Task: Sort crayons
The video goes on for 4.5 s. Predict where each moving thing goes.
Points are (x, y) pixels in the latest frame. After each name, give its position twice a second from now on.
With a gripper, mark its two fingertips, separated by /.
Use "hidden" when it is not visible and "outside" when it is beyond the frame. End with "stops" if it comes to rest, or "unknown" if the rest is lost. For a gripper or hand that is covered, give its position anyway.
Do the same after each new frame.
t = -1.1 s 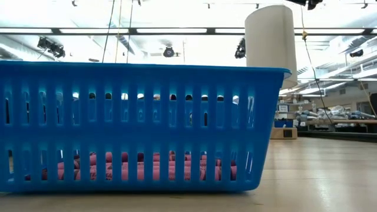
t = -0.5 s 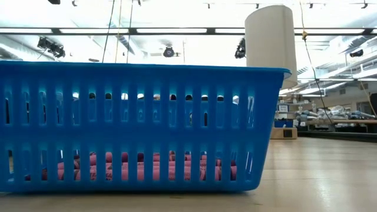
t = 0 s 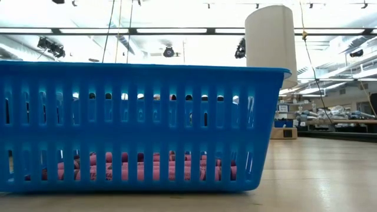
robot's left gripper: outside outside (87, 2)/(87, 2) (93, 30)/(93, 30) stops
robot's right gripper: outside outside (293, 22)/(292, 25) (289, 41)/(290, 44) stops

